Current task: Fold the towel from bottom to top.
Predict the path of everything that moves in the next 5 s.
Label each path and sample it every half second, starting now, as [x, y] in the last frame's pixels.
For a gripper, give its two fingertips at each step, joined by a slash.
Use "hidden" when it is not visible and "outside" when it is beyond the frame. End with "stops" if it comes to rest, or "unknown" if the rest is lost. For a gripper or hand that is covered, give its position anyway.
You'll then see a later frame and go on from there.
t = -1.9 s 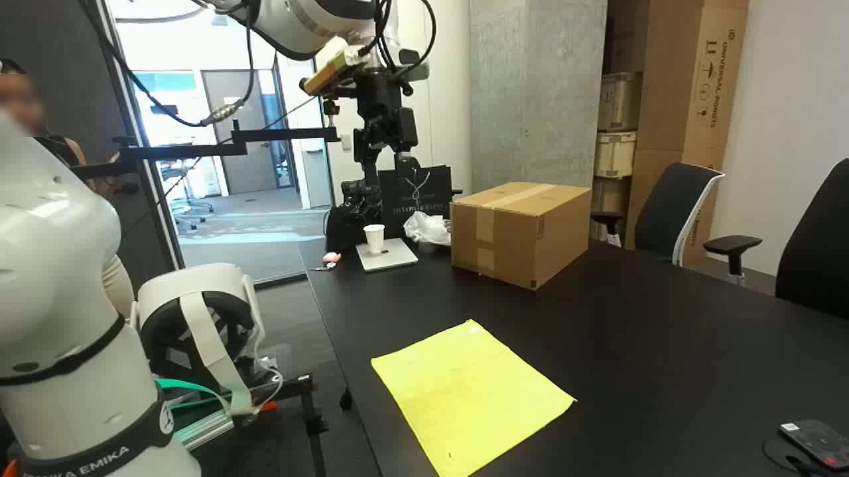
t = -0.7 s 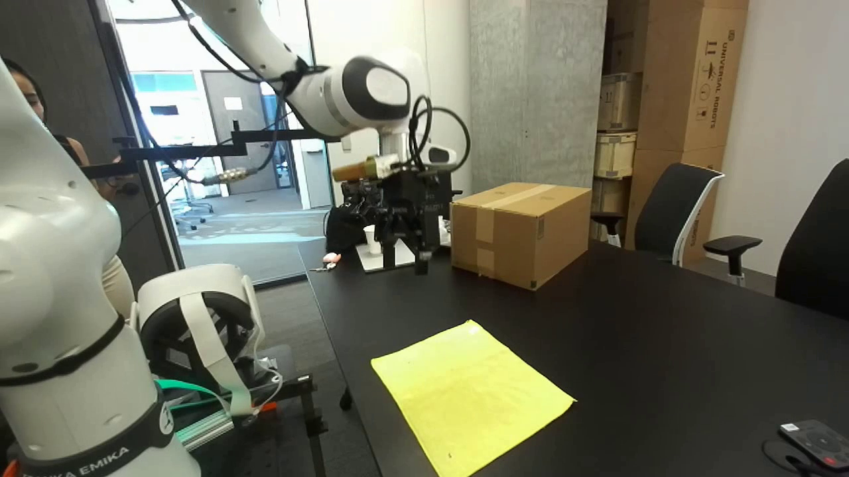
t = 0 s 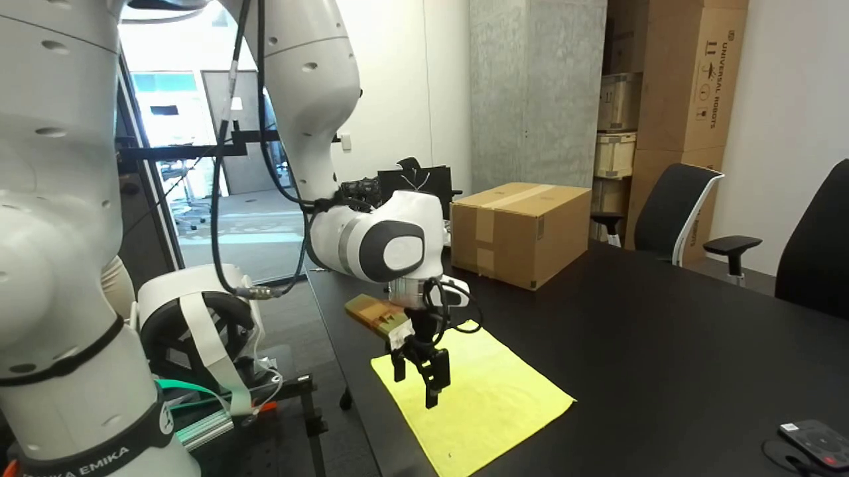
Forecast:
yellow towel: [468, 392] [468, 392] [468, 392] [468, 392] [468, 392] [468, 392] [475, 388] [481, 384] [488, 380] [491, 379] [495, 378]
gripper: [432, 404]/[401, 381] [435, 442]/[406, 416] [440, 466]/[415, 434] [458, 476]/[435, 438] [460, 467]/[435, 428] [459, 467]/[435, 430] [452, 449]/[443, 436] [463, 410]/[461, 407] [506, 383]/[504, 381] [539, 363]/[534, 360] [547, 348]/[527, 335]

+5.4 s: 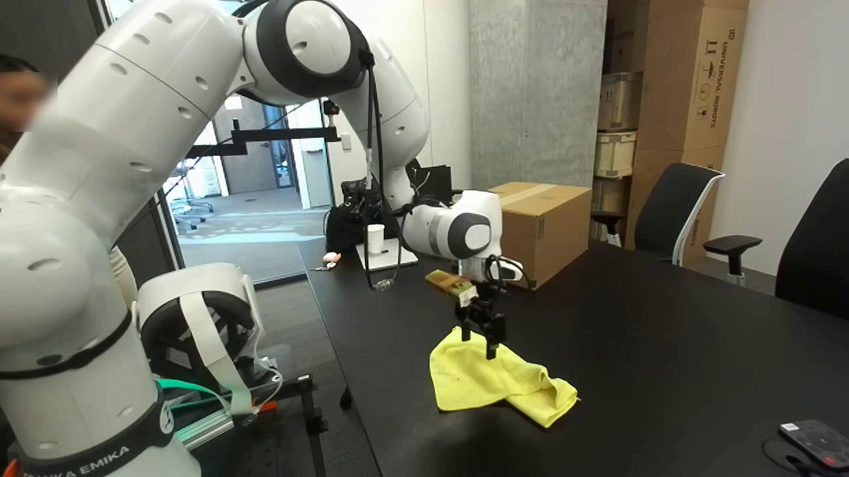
gripper: [493, 357]/[469, 341] [436, 375]/[414, 358] [439, 384]/[417, 364] [449, 397]/[428, 376] [459, 405]/[438, 382] [461, 409]/[440, 384] [458, 401]/[447, 389] [442, 371]/[441, 370] [462, 338]/[461, 338] [476, 321]/[474, 321] [482, 312]/[468, 311]

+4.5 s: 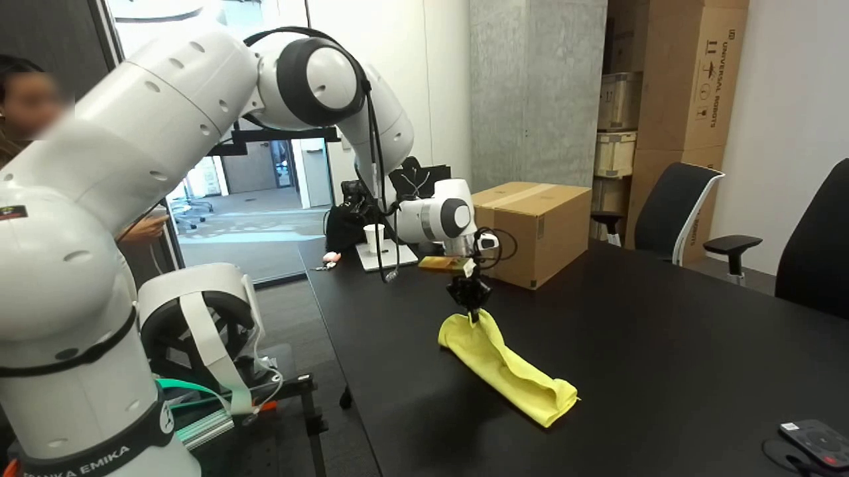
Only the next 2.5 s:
gripper: [476, 321]/[474, 321] [481, 313]/[468, 312] [489, 307]/[460, 306] [468, 303]/[438, 301] [445, 265]/[415, 265] [433, 221]/[403, 226]

